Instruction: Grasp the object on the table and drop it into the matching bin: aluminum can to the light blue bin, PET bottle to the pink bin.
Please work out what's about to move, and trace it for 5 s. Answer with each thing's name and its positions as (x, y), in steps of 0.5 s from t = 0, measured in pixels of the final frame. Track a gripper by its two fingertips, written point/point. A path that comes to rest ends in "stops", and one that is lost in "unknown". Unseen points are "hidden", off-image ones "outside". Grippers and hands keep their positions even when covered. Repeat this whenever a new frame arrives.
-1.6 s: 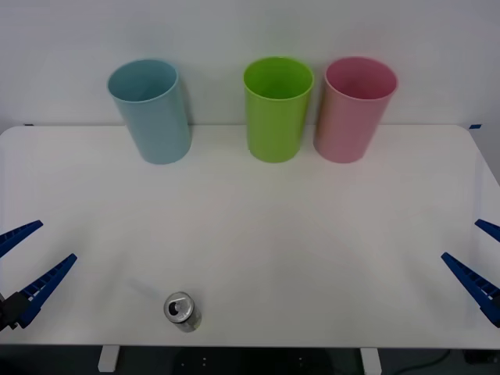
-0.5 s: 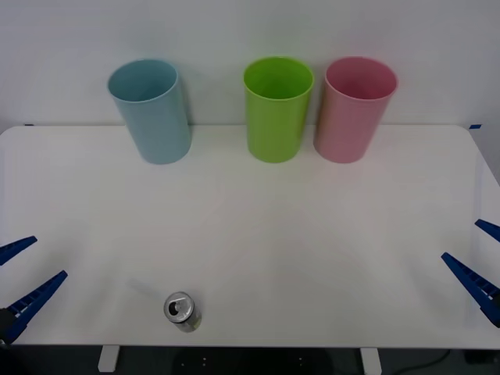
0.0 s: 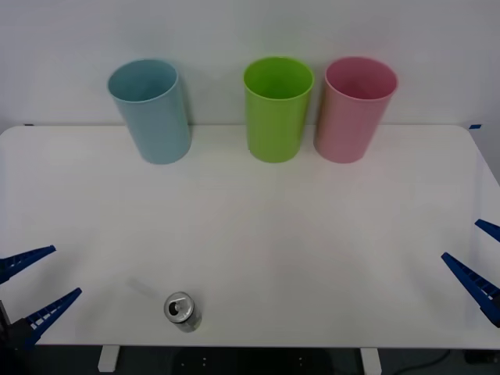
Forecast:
aluminum can: (183, 312) (183, 312) (183, 312) (183, 312) (183, 312) (183, 312) (183, 312) (183, 312) (183, 312) (182, 311) (178, 303)
robot's left gripper: (75, 287)/(51, 249) (102, 305)/(82, 260) (117, 326)/(103, 274) (126, 348)/(117, 290) (149, 348)/(138, 291) (169, 343)/(158, 288) (184, 337)/(173, 284) (200, 336)/(189, 283) (201, 335)/(190, 283) (197, 312)/(194, 300) (195, 299)/(194, 296)

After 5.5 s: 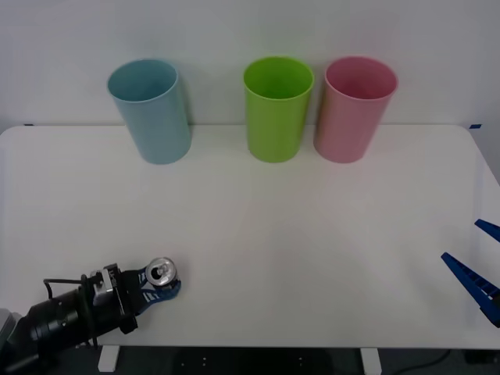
aluminum can: (163, 277) (141, 243) (118, 208) (92, 170) (72, 127) (71, 89) (80, 57) (98, 45) (115, 35) (123, 35) (130, 39)
robot's left gripper: (179, 272)/(178, 269) (154, 235)/(152, 233) (131, 199)/(129, 197) (101, 160)/(99, 159) (79, 114)/(76, 113) (71, 70)/(69, 70) (87, 45)/(84, 45) (98, 28)/(96, 28) (123, 26)/(120, 26) (129, 26)/(126, 26) (144, 27)/(117, 23)

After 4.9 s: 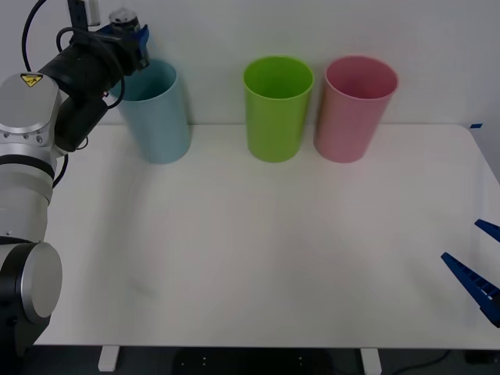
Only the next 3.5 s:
robot's left gripper: (142, 27)/(120, 24) (153, 29)/(109, 26) (142, 34)/(99, 31) (126, 51)/(84, 46) (103, 87)/(63, 77) (71, 127)/(31, 111) (49, 179)/(9, 154) (43, 226)/(5, 192)

